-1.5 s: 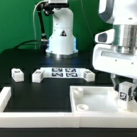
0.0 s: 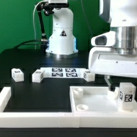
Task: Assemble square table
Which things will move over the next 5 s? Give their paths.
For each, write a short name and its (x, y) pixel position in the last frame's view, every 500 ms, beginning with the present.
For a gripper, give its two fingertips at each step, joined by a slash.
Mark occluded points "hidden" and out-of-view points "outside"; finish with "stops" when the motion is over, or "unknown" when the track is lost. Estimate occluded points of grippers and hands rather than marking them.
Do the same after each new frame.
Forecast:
white table leg with tags: (127, 97) (127, 97) (126, 97) (124, 97) (124, 97) (124, 97) (126, 97) (126, 97) (125, 97) (125, 97) (126, 97)
gripper: (115, 91)/outside (121, 91)/outside (121, 91)/(132, 93) (122, 88)/(126, 92) (122, 93)/outside (116, 94)/outside (115, 93)/outside (122, 93)/(133, 95) (127, 94)/(133, 97) (128, 94)/(130, 98) (127, 92)/(134, 98)

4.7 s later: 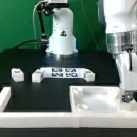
gripper: (128, 93)/(130, 98) (124, 91)/outside (118, 92)/outside (116, 94)/outside (120, 94)/(136, 94) (121, 94)/(133, 95) (122, 90)/(129, 94) (125, 92)/(127, 96) (126, 92)/(126, 96) (126, 76)/(127, 83) (127, 70)/(128, 77)

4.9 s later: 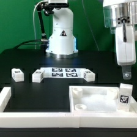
gripper: (127, 69)/(128, 77) (122, 67)/(131, 73) (118, 61)/(136, 64) (114, 64)/(136, 64) (111, 68)/(133, 67) (105, 71)/(123, 69) (101, 69)/(115, 66) (89, 67)/(104, 65) (87, 69)/(103, 68) (86, 71)/(102, 70) (84, 75)/(99, 74)

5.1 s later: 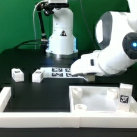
white table leg with tags: (88, 75) (88, 75) (88, 75) (85, 66) (80, 55) (80, 58) (77, 60) (74, 62) (73, 65) (76, 71) (79, 76)
gripper: (84, 75)/(99, 75) (86, 75)/(95, 75) (87, 75)/(94, 75) (85, 67)/(92, 67) (78, 56)/(86, 56) (77, 51)/(87, 50) (74, 50)/(84, 50) (72, 53)/(84, 54) (66, 55)/(78, 57) (86, 59)/(99, 59) (70, 63)/(82, 64)

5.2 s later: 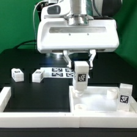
white table leg with tags: (81, 78) (83, 85) (85, 91) (84, 93) (83, 95) (83, 96) (83, 96) (83, 96) (83, 96) (82, 96) (81, 96)
gripper: (72, 68)/(84, 67) (81, 76)/(93, 75) (77, 81)/(88, 80) (76, 85)/(87, 85) (79, 87)/(90, 87) (72, 87)/(96, 87) (71, 87)/(96, 87) (69, 88)/(95, 87) (74, 90)/(100, 87) (73, 92)/(91, 91) (77, 92)/(88, 92)

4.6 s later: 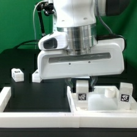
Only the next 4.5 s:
gripper: (74, 92)/(91, 91) (76, 92)/(87, 93) (85, 90)/(90, 94) (82, 89)/(92, 95) (74, 91)/(97, 94) (68, 93)/(94, 92) (76, 92)/(87, 93) (77, 91)/(83, 94) (81, 90)/(84, 94) (76, 89)/(94, 95)

